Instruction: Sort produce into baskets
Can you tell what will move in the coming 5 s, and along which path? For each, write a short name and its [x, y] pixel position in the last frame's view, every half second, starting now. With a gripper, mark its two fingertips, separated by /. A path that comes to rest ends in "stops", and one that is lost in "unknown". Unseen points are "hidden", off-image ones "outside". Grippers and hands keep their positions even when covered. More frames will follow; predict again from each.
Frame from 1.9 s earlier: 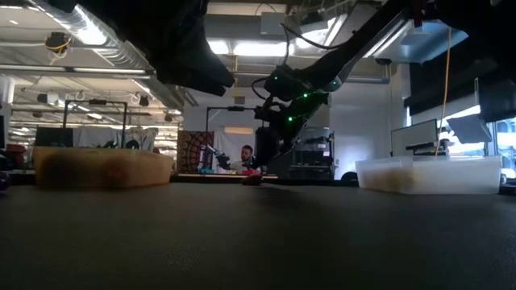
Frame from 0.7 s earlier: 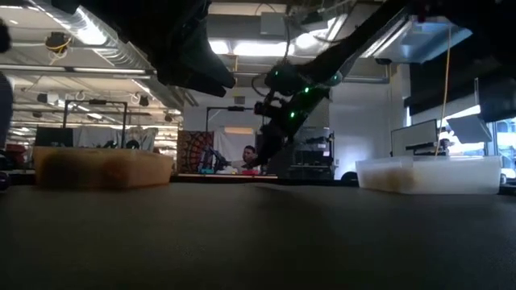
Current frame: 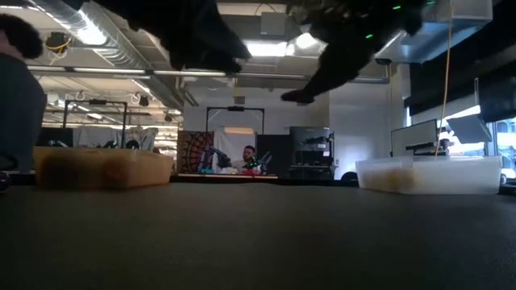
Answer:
red chili pepper: [298, 97] [310, 39] [302, 28] [304, 28] [305, 28] [307, 25] [327, 19] [461, 26] hidden hidden hidden
left gripper: [239, 69]/[250, 56] [273, 44]/[285, 22] [289, 36]/[302, 16] [290, 29]/[302, 17] [290, 25]/[302, 18] [290, 27]/[301, 18] [285, 48]/[292, 34] [279, 65]/[287, 49] stops
right gripper: [300, 95]/[306, 98] [311, 35]/[318, 43] [303, 25]/[310, 33] [304, 25]/[311, 33] [305, 24]/[312, 32] [307, 22]/[314, 30] [329, 16]/[335, 25] [458, 21]/[464, 31] outside outside outside

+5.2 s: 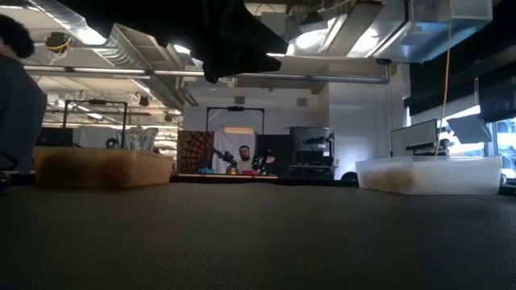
left gripper: [280, 65]/[287, 49] [277, 71]/[285, 56] stops
right gripper: outside [487, 121]/[514, 114] [480, 130]/[500, 124] [489, 148]/[496, 146] [514, 163]/[514, 159] [514, 172]/[514, 167] [514, 180]/[514, 174] [503, 177]/[514, 154] [513, 176]/[514, 159] [514, 183]/[514, 173] [510, 190]/[514, 174]

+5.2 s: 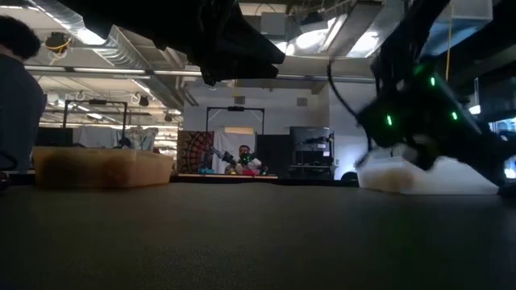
dark green cucumber: [510, 189] [510, 189] [510, 189] [509, 190] [507, 191] [503, 191] [500, 191] [496, 191] [495, 191] [494, 192] [493, 187]
right gripper: [506, 192]/[514, 173] [510, 189]/[514, 172] [514, 186]/[514, 171] [514, 184]/[514, 172] [514, 185]/[514, 175] [513, 187]/[514, 177] [510, 188]/[514, 179] [507, 190]/[514, 182] [502, 192]/[514, 185] [497, 193]/[514, 188] [493, 189]/[505, 186]

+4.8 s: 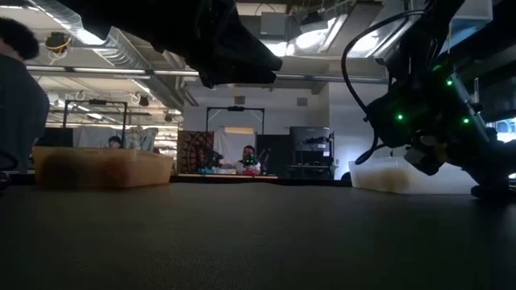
dark green cucumber: [495, 192] [495, 171] [503, 136] hidden hidden hidden hidden hidden hidden hidden hidden
left gripper: [274, 79]/[281, 66] [274, 79]/[281, 66] [274, 79]/[281, 66] [274, 79]/[281, 66] [274, 79]/[281, 65] [272, 80]/[280, 65] [269, 82]/[277, 65] [245, 87]/[253, 72] [133, 106]/[140, 104] [24, 146]/[34, 150] [0, 171]/[8, 171]
right gripper: [495, 193]/[508, 190] [494, 173]/[506, 170] [500, 138]/[512, 134] outside outside outside outside outside outside outside outside

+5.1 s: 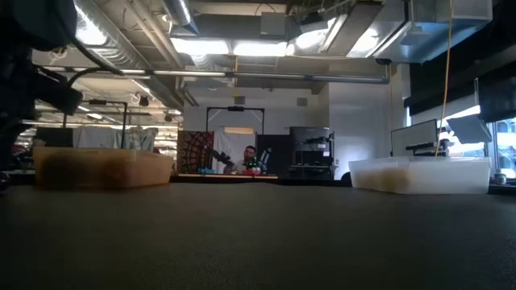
purple eggplant: [2, 182] [3, 182] [6, 176] [61, 146] [151, 76] [192, 32] [200, 16] [203, 9] [203, 7] [203, 9] hidden
left gripper: [0, 176]/[6, 174] [0, 182]/[8, 180] [1, 179]/[14, 178] [67, 147]/[81, 144] [151, 76]/[165, 73] [188, 30]/[202, 27] [197, 11]/[210, 6] [198, 7]/[211, 3] [198, 5]/[211, 1] [206, 10]/[222, 0] [238, 41]/[242, 19]
right gripper: outside outside outside [466, 34]/[476, 42] [437, 53]/[445, 23] [385, 56]/[396, 7] [327, 36]/[343, 2] outside outside outside outside

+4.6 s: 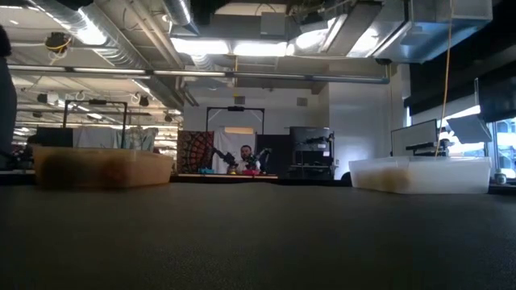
left gripper: [208, 11]/[225, 0] [245, 48]/[247, 23] [244, 53]/[245, 28] [243, 56]/[245, 30] [243, 56]/[246, 30] [213, 57]/[218, 32] [140, 59]/[148, 36] [45, 51]/[55, 41] outside outside [2, 14]/[14, 5]
right gripper: outside outside outside outside outside outside [453, 24]/[468, 0] [435, 39]/[450, 4] [428, 43]/[443, 5] stops

